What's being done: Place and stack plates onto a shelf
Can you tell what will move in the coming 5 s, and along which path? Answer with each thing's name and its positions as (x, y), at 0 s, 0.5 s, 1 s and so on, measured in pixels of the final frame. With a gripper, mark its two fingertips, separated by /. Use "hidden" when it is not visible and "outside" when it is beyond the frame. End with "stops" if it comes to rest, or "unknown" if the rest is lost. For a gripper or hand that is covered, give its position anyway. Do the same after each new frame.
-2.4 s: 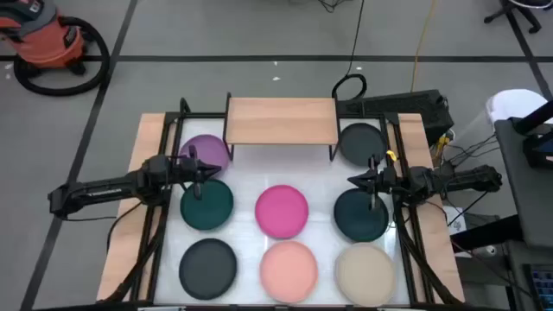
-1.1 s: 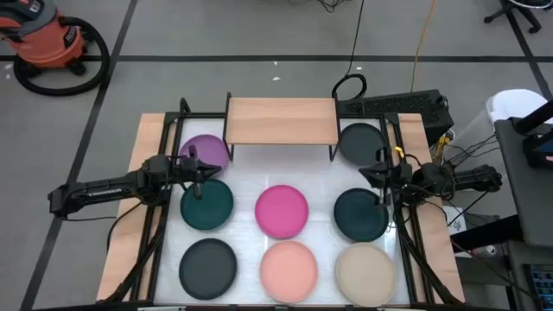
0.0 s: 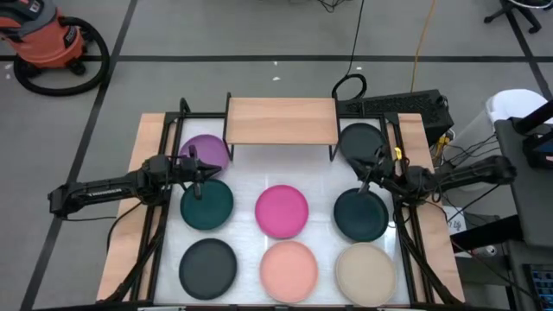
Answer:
magenta plate: (282, 212) (282, 212) (282, 212) (282, 212) (282, 212) (282, 212) (282, 212) (283, 211) (285, 210) (292, 170) (300, 129)
robot's right gripper: (345, 160)/(347, 156) (333, 165)/(336, 158) (322, 168)/(326, 161) (313, 171)/(316, 164) (298, 183)/(300, 176) (297, 187)/(299, 182) (296, 190)/(298, 184) (293, 194)/(296, 189) (294, 189)/(294, 189) (292, 170)/(292, 170) (322, 102)/(322, 102)

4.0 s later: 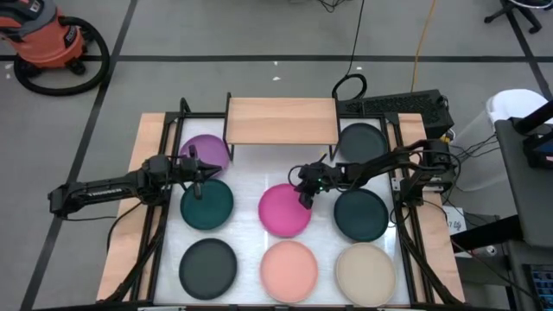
magenta plate: (285, 210) (292, 170) (300, 129) (304, 114) stops
robot's right gripper: (294, 189)/(294, 189) (292, 170)/(292, 170) (322, 102)/(322, 102) (324, 102)/(325, 101) (324, 102)/(328, 100) (325, 101)/(330, 96) (330, 130)/(333, 124) (332, 153)/(333, 146) stops

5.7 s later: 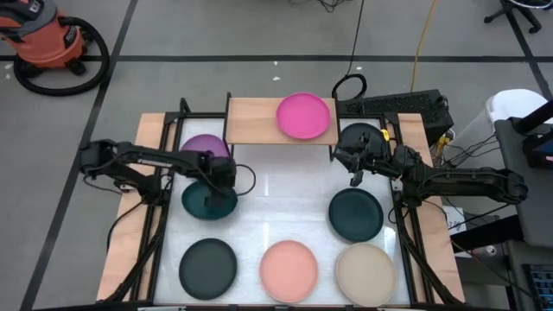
teal green plate: (209, 199) (212, 201) (213, 201) (220, 197) (239, 185) (261, 164) (289, 119) (303, 113) (305, 108) (302, 115) (302, 115)
robot's left gripper: (225, 183)/(223, 193) (229, 184)/(228, 193) (236, 179)/(234, 188) (234, 183)/(231, 191) (237, 181)/(237, 181) (262, 132)/(262, 132) (279, 88)/(280, 89) (292, 88)/(292, 89) (288, 86)/(289, 87) (288, 85)/(290, 90) (273, 73)/(275, 79)

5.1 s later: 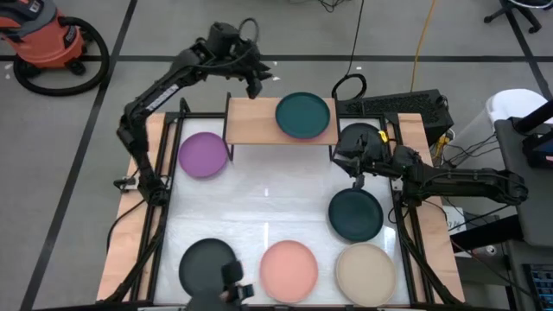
dark gray plate: (362, 144) (362, 144) (362, 144) (362, 144) (362, 143) (352, 135) (327, 120) (302, 105) (308, 108) stops
robot's left gripper: (268, 70)/(270, 76) (258, 91)/(260, 97) (256, 106)/(258, 112) (257, 109)/(259, 115) (257, 113)/(258, 119) (257, 113)/(258, 119) (257, 112)/(259, 117) (257, 114)/(258, 119) (257, 115)/(259, 121) (254, 125)/(256, 130) (238, 145)/(240, 151)
robot's right gripper: (332, 159)/(333, 152) (337, 158)/(341, 153) (349, 165)/(353, 159) (350, 168)/(354, 162) (353, 165)/(354, 163) (358, 143)/(358, 142) (321, 117)/(321, 117) (301, 128)/(301, 128) (309, 131)/(310, 129) (312, 136)/(314, 129) (321, 144)/(324, 137)

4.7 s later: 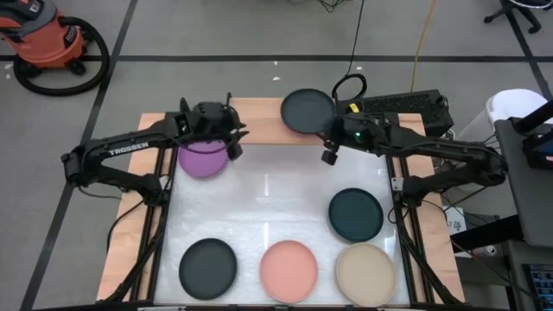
dark gray plate: (208, 269) (208, 269) (208, 269) (208, 269) (208, 269) (210, 266) (215, 257) (251, 207) (298, 122) (313, 107) (307, 105)
robot's left gripper: (245, 126)/(248, 132) (237, 168)/(238, 174) (226, 222)/(224, 228) (228, 236)/(225, 241) (225, 241)/(223, 246) (227, 243)/(224, 248) (229, 237)/(228, 237) (256, 187)/(256, 188) (282, 99)/(282, 99) (295, 90)/(296, 90) (287, 80)/(289, 84)
robot's right gripper: (316, 134)/(319, 127) (325, 152)/(327, 145) (330, 156)/(332, 149) (330, 160)/(331, 153) (329, 161)/(331, 154) (329, 161)/(331, 154) (329, 161)/(331, 154) (329, 161)/(331, 154) (333, 157)/(336, 150) stops

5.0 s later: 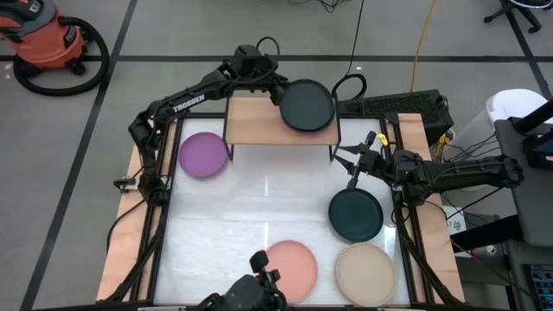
robot's left gripper: (287, 80)/(289, 84) (284, 73)/(286, 79) (274, 112)/(274, 120) (260, 123)/(261, 129) (260, 123)/(261, 130) (254, 108)/(256, 114) (259, 112)/(261, 118) stops
robot's right gripper: (333, 154)/(336, 147) (332, 157)/(335, 150) (331, 162)/(334, 155) (336, 154)/(339, 148) (334, 145)/(337, 139) (324, 152)/(327, 146) (323, 174)/(325, 168) (319, 177)/(320, 171) (339, 187)/(341, 181) (346, 194)/(348, 189) (347, 193)/(349, 187)

